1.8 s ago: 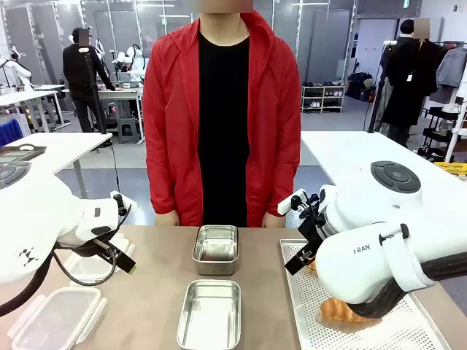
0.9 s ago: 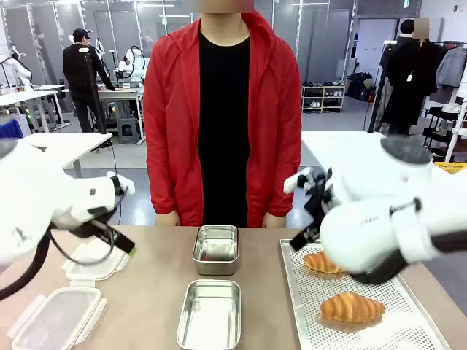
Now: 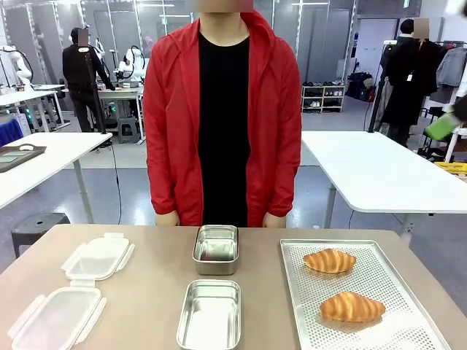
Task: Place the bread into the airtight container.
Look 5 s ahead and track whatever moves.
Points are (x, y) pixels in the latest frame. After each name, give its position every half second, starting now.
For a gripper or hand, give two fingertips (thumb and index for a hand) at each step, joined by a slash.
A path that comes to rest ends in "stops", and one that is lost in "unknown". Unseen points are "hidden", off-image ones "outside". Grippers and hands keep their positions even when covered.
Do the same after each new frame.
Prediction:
robot's right gripper: (456, 119)/(434, 132) outside outside (432, 117)/(441, 155) (361, 184)/(376, 221) (354, 240)/(368, 276) (350, 257)/(361, 290) (348, 274)/(357, 305) (350, 283)/(359, 313) (348, 296)/(357, 323) (349, 308)/(353, 320)

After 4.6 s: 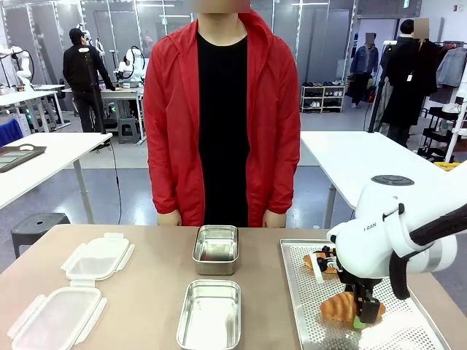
large croissant: (352, 308) (351, 307) (358, 293) (322, 278) (255, 270) (222, 269) (214, 273) (217, 286) (224, 301) (216, 312) (213, 316)
robot's right gripper: (349, 300)/(357, 325) (349, 309)/(352, 319) (352, 301)/(355, 310) (341, 267)/(344, 275) (255, 266)/(255, 274) (213, 280)/(211, 289) (213, 280)/(211, 289) (223, 289)/(218, 297) (229, 306)/(219, 310) (218, 316)/(202, 319) (223, 308)/(195, 314)

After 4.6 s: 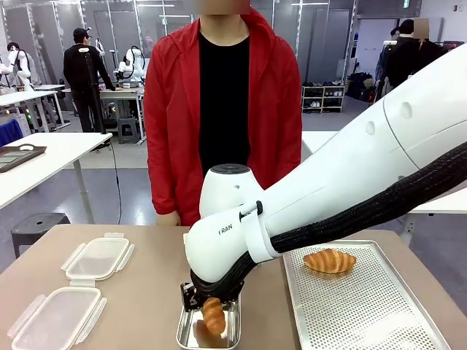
translucent clip-on lid: (57, 319) (57, 319) (57, 319) (57, 319) (57, 319) (57, 319) (57, 319) (57, 319) (57, 319) (56, 320) (94, 316)
hand on the left: (178, 228)/(172, 235) (178, 228)/(172, 235) (179, 228)/(173, 235) (179, 228)/(173, 235) (179, 228)/(174, 235) (180, 228)/(174, 235) (181, 228)/(175, 234) (187, 224)/(181, 230) (154, 237)/(145, 243) (113, 288)/(93, 293) (124, 303)/(105, 307)
hand on the right: (264, 229)/(270, 236) (264, 229)/(270, 236) (264, 229)/(270, 236) (264, 229)/(270, 236) (265, 229)/(271, 236) (265, 229)/(271, 236) (266, 229)/(271, 236) (267, 227)/(271, 234) (259, 222)/(256, 230) (254, 235)/(250, 244) (249, 256)/(250, 268)
robot's right gripper: (221, 312)/(196, 318) (228, 305)/(191, 313) (230, 304)/(192, 312) (230, 304)/(192, 312) (230, 304)/(192, 312) (229, 302)/(192, 310) (248, 244)/(207, 255) (345, 210)/(307, 223) (446, 205)/(402, 217) outside/(453, 230) outside

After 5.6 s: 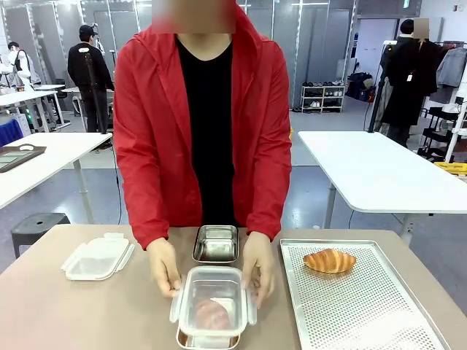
translucent clip-on lid: (213, 301) (210, 312) stops
hand on the left: (178, 287)/(174, 295) (184, 297)/(173, 307) (188, 298)/(179, 316) (200, 327)/(196, 340) (205, 335)/(207, 349) (167, 272)/(164, 294) (170, 225)/(165, 231) (193, 219)/(188, 223) (192, 222)/(187, 227) (181, 224)/(176, 230) (172, 225)/(167, 232)
hand on the right: (244, 287)/(258, 306) (240, 297)/(252, 315) (239, 298)/(246, 317) (222, 283)/(221, 304) (215, 281)/(211, 300) (298, 215)/(308, 231) (287, 206)/(289, 213) (290, 228)/(295, 235) (275, 228)/(280, 235) (263, 227)/(268, 234) (252, 227)/(257, 234)
robot's right gripper: outside outside outside outside outside outside outside (449, 178)/(456, 211) (359, 213)/(365, 241) (342, 225)/(348, 250) (342, 222)/(347, 247)

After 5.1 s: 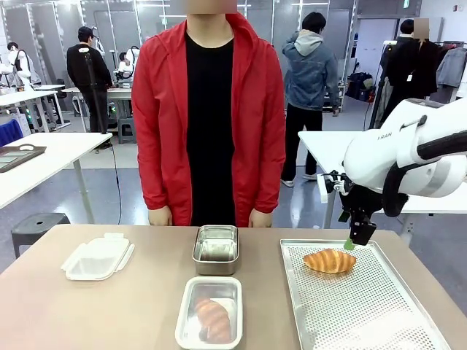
slim croissant: (330, 261) (330, 261) (330, 261) (330, 260) (330, 259) (330, 260) (335, 249) (316, 230) (286, 214) (236, 213) (217, 223)
hand on the left: (171, 225)/(166, 232) (174, 225)/(169, 232) (178, 225)/(172, 232) stops
hand on the right: (250, 227)/(255, 234) (255, 227)/(260, 234) (260, 227)/(266, 234) stops
robot's right gripper: (342, 223)/(347, 248) (330, 235)/(334, 258) (326, 245)/(331, 267) (326, 252)/(331, 273) (326, 254)/(331, 271) (328, 260)/(329, 266) (332, 253)/(333, 257) (329, 222)/(329, 225) (283, 214)/(283, 217) (232, 215)/(232, 218) (215, 225)/(214, 228)

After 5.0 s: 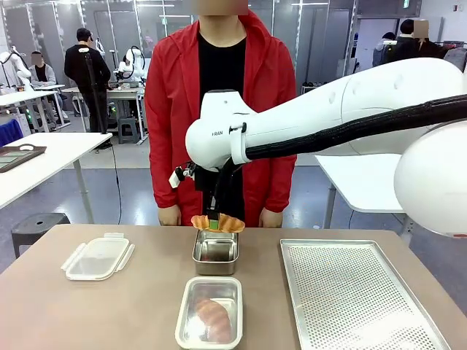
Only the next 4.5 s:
slim croissant: (217, 223) (222, 227) (227, 232) (229, 236) (226, 239) (222, 243) (218, 248) stops
robot's right gripper: (215, 225)/(214, 228) (215, 223)/(214, 226) (228, 227)/(225, 229) (226, 237)/(221, 237) (226, 241)/(216, 243) (229, 236)/(214, 238) (237, 236)/(209, 239) (237, 237)/(208, 239) (237, 236)/(208, 239) (238, 233)/(209, 236)

